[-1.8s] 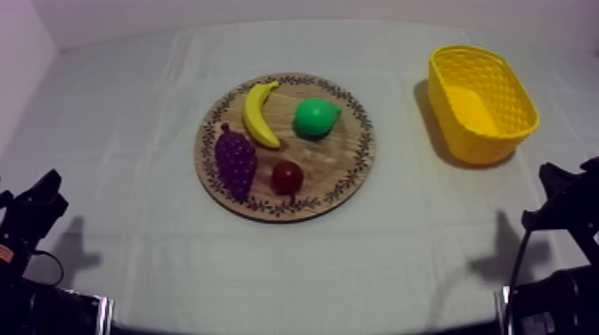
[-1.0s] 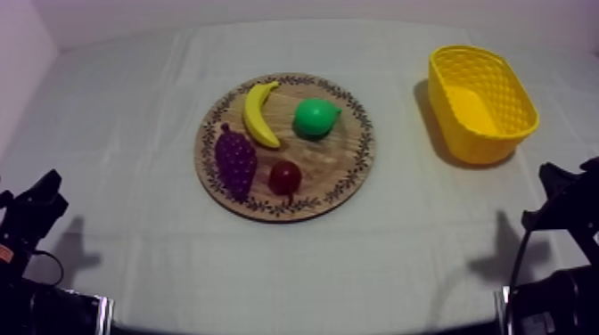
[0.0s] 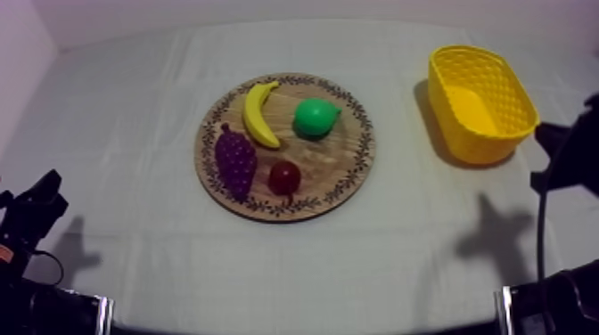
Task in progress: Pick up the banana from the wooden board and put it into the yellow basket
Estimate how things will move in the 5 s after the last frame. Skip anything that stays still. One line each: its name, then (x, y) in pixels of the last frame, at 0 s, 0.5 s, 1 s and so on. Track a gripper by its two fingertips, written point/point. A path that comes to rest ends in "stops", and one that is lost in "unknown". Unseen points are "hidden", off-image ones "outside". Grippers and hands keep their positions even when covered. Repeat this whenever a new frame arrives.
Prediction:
robot's right gripper: (537, 136)/(537, 135) (470, 48)/(470, 47) (333, 33)/(334, 33) (261, 55)/(262, 55) (259, 61)/(260, 61) (257, 79)/(258, 79) (258, 73)/(259, 72) (239, 87)/(265, 79) (221, 84)/(286, 67) (222, 93)/(283, 76) (222, 116)/(276, 97)

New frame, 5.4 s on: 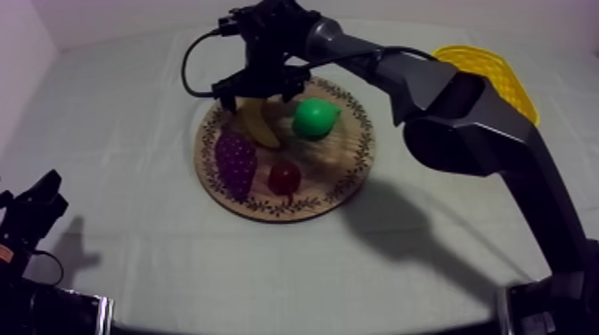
yellow banana: (257, 114) (256, 114) (252, 113) (251, 93) (300, 26) (411, 5) (485, 32) (481, 72) (477, 88) (477, 103) (469, 94)
robot's right gripper: (231, 113)/(283, 98) (235, 117)/(272, 105) (237, 125)/(256, 118) (234, 103)/(254, 97) (262, 24)/(285, 20) outside (472, 25)/(491, 27) (458, 71)/(476, 72) (462, 81)/(480, 83) (459, 82)/(493, 87) (475, 72)/(481, 73)

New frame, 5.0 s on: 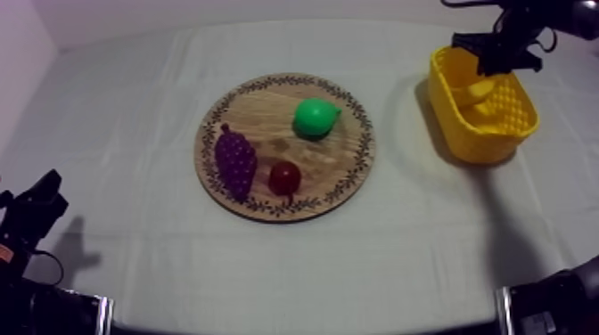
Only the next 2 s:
robot's right gripper: (475, 72)/(481, 73) (495, 50)/(496, 50) (532, 88)/(533, 88) (519, 171)/(519, 171) (531, 177)/(531, 176)

